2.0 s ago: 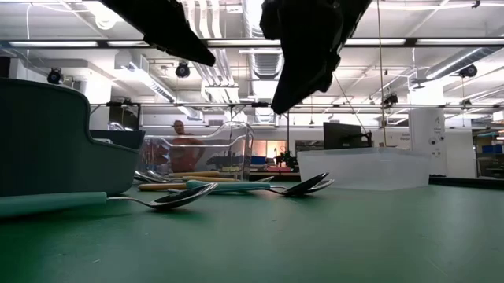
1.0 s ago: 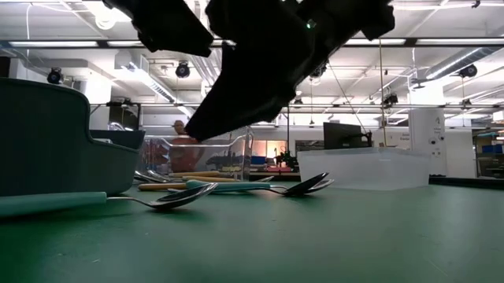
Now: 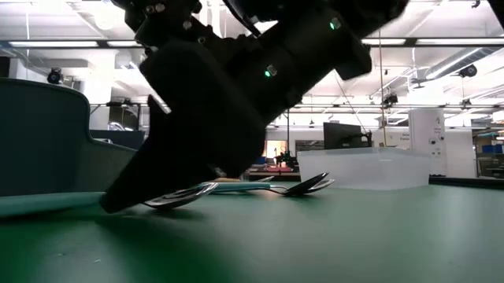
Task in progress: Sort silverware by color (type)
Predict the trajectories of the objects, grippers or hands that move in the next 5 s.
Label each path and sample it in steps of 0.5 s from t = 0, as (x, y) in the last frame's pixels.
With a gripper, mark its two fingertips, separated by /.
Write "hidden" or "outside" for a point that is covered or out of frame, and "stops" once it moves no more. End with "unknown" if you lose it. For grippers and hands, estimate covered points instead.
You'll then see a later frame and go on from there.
teal-handled spoon: (101, 201) (101, 200) (115, 198) (224, 138) (239, 89) (253, 103) (257, 105) (237, 88) (172, 48) (111, 45) (58, 66)
robot's left gripper: (202, 28)/(200, 11) (203, 27)/(201, 9) (203, 27)/(201, 9) (193, 48)/(187, 28) (227, 71)/(225, 54) (251, 104)/(254, 105) (254, 110)/(256, 111) (240, 91)/(240, 91) (173, 58)/(172, 58) (92, 34)/(91, 34) (53, 57)/(52, 57)
robot's right gripper: (114, 196)/(131, 188) (121, 218)/(129, 213) (148, 222)/(148, 222) (260, 150)/(260, 150) (277, 112)/(277, 112) (290, 120)/(290, 120) (288, 119)/(287, 119) (278, 104)/(275, 104) (289, 24)/(282, 30) (305, 15)/(299, 22) (296, 30)/(294, 33)

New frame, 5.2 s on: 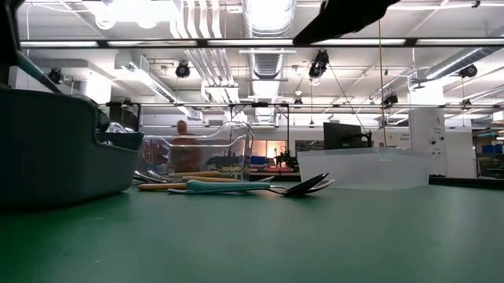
teal-handled spoon: (38, 77) (43, 75) (51, 79) (55, 82) (54, 93) (54, 99) (56, 101) (57, 102) (57, 107) (57, 112) (56, 117)
robot's left gripper: (16, 66)/(15, 66) (21, 65)/(20, 65) (28, 73)/(26, 74) (39, 74)/(37, 74) (31, 89)/(29, 90) (37, 92)/(35, 92) (36, 93)/(34, 93) (41, 95)/(39, 96) (40, 108)/(38, 109) (42, 112)/(40, 113) (47, 115)/(45, 116)
robot's right gripper: (294, 44)/(293, 45) (290, 51)/(289, 52) (284, 28)/(282, 31) (285, 35)/(283, 36) (285, 35)/(283, 36) (285, 36)/(283, 37) (285, 47)/(284, 48) stops

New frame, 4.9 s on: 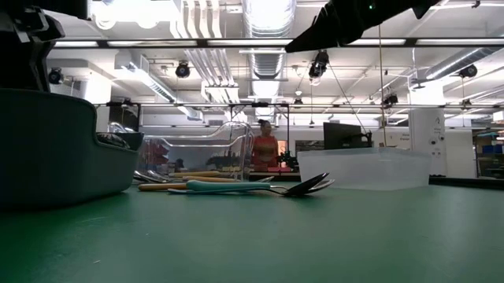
teal-handled spoon: (57, 116) (55, 121) (54, 126) (54, 129) (54, 130) (54, 130) hidden hidden hidden hidden hidden
robot's left gripper: (47, 113)/(45, 114) (47, 116)/(46, 117) (41, 120)/(39, 122) (40, 121)/(38, 122) (41, 121)/(39, 123) (41, 121)/(39, 123) (30, 123)/(28, 125) (31, 123)/(29, 125) (30, 123)/(22, 127) (34, 121)/(24, 126) (105, 51)/(97, 52)
robot's right gripper: (285, 51)/(285, 51) (285, 51)/(285, 51) (285, 51)/(285, 52) (285, 51)/(285, 52) (285, 51)/(285, 52) (285, 51)/(285, 52) (285, 51)/(285, 52) (293, 64)/(293, 67) (306, 78)/(305, 83) stops

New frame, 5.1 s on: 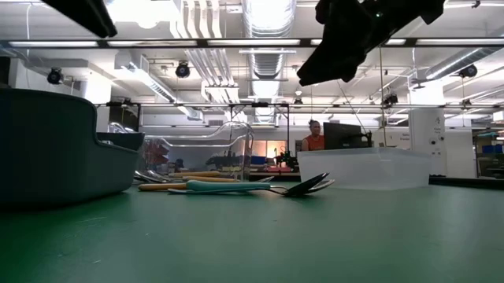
wooden-handled fork: (203, 186) (203, 186) (203, 186) (203, 186) (203, 186) (203, 186) (202, 186) (203, 178) (205, 171) (213, 171) (221, 172)
robot's left gripper: (113, 40)/(106, 41) (126, 31)/(122, 30) (132, 17)/(132, 17) (127, 2)/(131, 5) outside/(129, 4) outside/(129, 4) outside/(129, 4) outside/(129, 4) outside/(129, 5) (128, 3)/(131, 8) (137, 3)/(133, 4)
robot's right gripper: (298, 78)/(300, 85) (280, 89)/(286, 98) (271, 117)/(282, 124) (277, 136)/(288, 138) (263, 145)/(280, 148) (261, 174)/(278, 174) (261, 179)/(274, 178) (259, 182)/(266, 182) (262, 186)/(264, 186) (261, 168)/(261, 168) (267, 151)/(268, 151)

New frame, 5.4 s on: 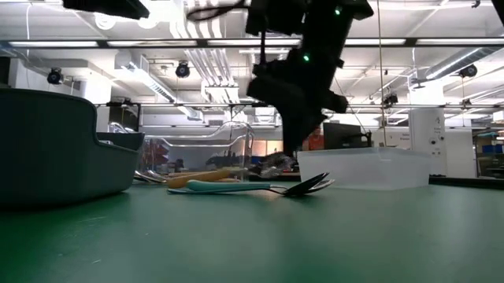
wooden-handled fork: (228, 172) (236, 177) (244, 183) (250, 187) (250, 187) (251, 187) (255, 184) (258, 170) (251, 113) (229, 63) (214, 67)
robot's left gripper: (148, 14)/(141, 15) (164, 31)/(161, 34) (164, 31)/(161, 34) (164, 31)/(161, 34) (164, 31)/(160, 35) (164, 31)/(160, 35) (165, 30)/(161, 34) (166, 26)/(162, 30) (161, 19)/(158, 21) (152, 9)/(149, 10) (140, 4)/(140, 3)
robot's right gripper: (288, 154)/(288, 154) (313, 174)/(314, 174) (311, 176)/(316, 175) (283, 160)/(286, 158) (248, 172)/(251, 171) (257, 190)/(260, 188) (263, 194)/(264, 194) (265, 177)/(265, 177) (263, 120)/(263, 121) (237, 73)/(237, 73) (218, 36)/(219, 37)

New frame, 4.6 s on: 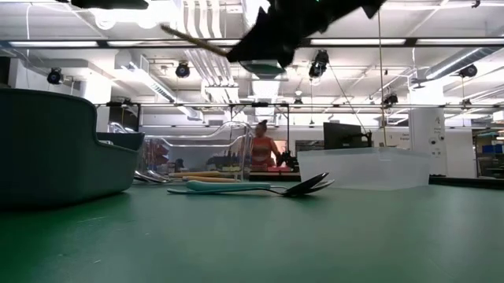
wooden-handled fork: (224, 53) (212, 70) (201, 87) (191, 102) (191, 111) (191, 121) (191, 133) (190, 146) (186, 145) stops
robot's left gripper: (149, 7)/(146, 7) (138, 3)/(139, 2) (132, 3)/(133, 2) (127, 3)/(128, 1) stops
robot's right gripper: (229, 61)/(230, 61) (216, 36)/(216, 36) (202, 71)/(202, 71) (195, 105)/(195, 105) (196, 117)/(196, 117) (194, 119)/(194, 119) (194, 132)/(194, 131) (197, 147)/(197, 147) (190, 142)/(190, 142) (192, 149)/(192, 149) (192, 150)/(192, 150)

